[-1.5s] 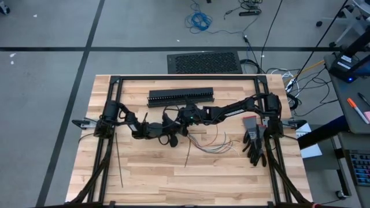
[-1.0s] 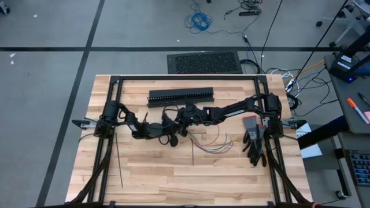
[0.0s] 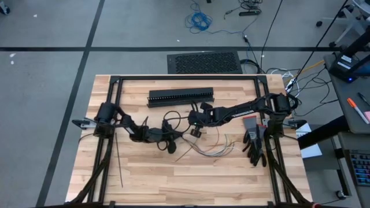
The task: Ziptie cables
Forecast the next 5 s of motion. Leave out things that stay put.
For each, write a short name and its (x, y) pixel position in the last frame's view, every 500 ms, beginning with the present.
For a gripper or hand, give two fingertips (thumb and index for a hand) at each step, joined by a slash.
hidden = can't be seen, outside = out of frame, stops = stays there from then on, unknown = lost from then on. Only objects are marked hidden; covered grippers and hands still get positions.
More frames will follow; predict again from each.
robot's left gripper: (183, 134)/(183, 134) (188, 132)/(188, 133) (188, 124)/(191, 128) (192, 123)/(195, 127) stops
robot's right gripper: (194, 120)/(194, 120) (191, 118)/(191, 118) (188, 118)/(188, 118) (187, 117)/(187, 117) (187, 117)/(187, 117) (187, 117)/(187, 117) (192, 114)/(193, 111) (206, 120)/(207, 117) (199, 123)/(201, 120) (195, 124)/(196, 122) (195, 122)/(197, 120)

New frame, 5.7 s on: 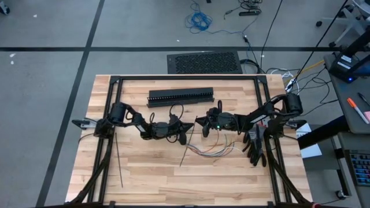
black zip tie: (190, 141) (192, 139) (193, 141) (193, 142) (193, 143) (192, 143) (191, 144) (191, 145) (191, 145) (192, 144) (192, 149)
robot's right gripper: (195, 120)/(196, 119) (193, 119)/(194, 119) (194, 119)/(194, 119) (193, 120)/(193, 120) (193, 122)/(193, 122) (193, 122)/(193, 122) (193, 123)/(193, 123) (193, 123)/(193, 123) (193, 124)/(194, 123) (195, 131)/(197, 125) (203, 150)/(203, 144)

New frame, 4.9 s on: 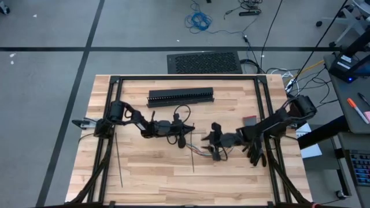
black zip tie: (192, 147) (192, 154) stops
robot's left gripper: (195, 129)/(195, 129) (195, 135)/(195, 135) stops
robot's right gripper: (201, 147)/(201, 140) (200, 162)/(199, 156) (199, 164)/(198, 157) (196, 163)/(196, 157) (195, 162)/(195, 156) (192, 162)/(192, 155) (193, 160)/(193, 154) (194, 160)/(194, 155) (191, 160)/(191, 154) stops

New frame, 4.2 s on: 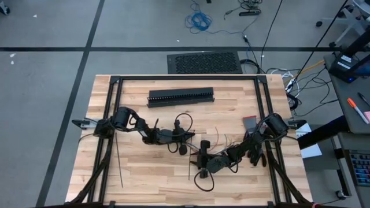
black zip tie: (190, 155) (190, 155) (191, 155) (191, 155) (192, 154) (193, 153) (194, 159) (194, 161) (193, 161) (193, 162) (191, 168)
robot's left gripper: (195, 135)/(195, 135) (195, 135)/(195, 135) (195, 135)/(195, 135) (195, 135)/(195, 135) (196, 133)/(196, 133) (195, 133)/(195, 133) (197, 140)/(197, 140) (197, 140)/(197, 140) (197, 140)/(197, 140) (197, 142)/(197, 142) (200, 148)/(200, 148)
robot's right gripper: (190, 161)/(190, 155) (189, 162)/(189, 155) (189, 162)/(189, 155) (189, 162)/(189, 155) (189, 161)/(190, 155) (192, 161)/(192, 155) (192, 159)/(192, 153) (203, 161)/(202, 155) (198, 165)/(197, 161) (196, 168)/(195, 165) (196, 171)/(194, 167)

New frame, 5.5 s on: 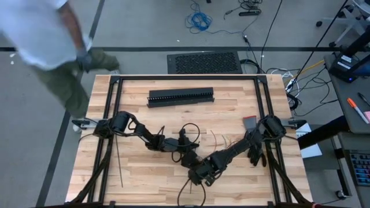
hand on the right: (81, 69)/(87, 72) (64, 107)/(70, 109) outside outside outside outside outside outside outside outside outside

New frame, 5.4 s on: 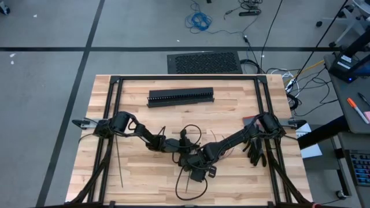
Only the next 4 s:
black zip tie: (191, 168) (191, 168) (192, 169) (193, 167) (196, 162) (195, 163) (194, 165) (195, 167) (198, 175)
robot's right gripper: (195, 173)/(190, 170) (191, 172)/(188, 170) (192, 174)/(189, 171) (193, 173)/(193, 173) (202, 171)/(202, 171) (196, 157)/(196, 157) (206, 166)/(206, 165) (205, 181)/(206, 177) (207, 184)/(208, 179)

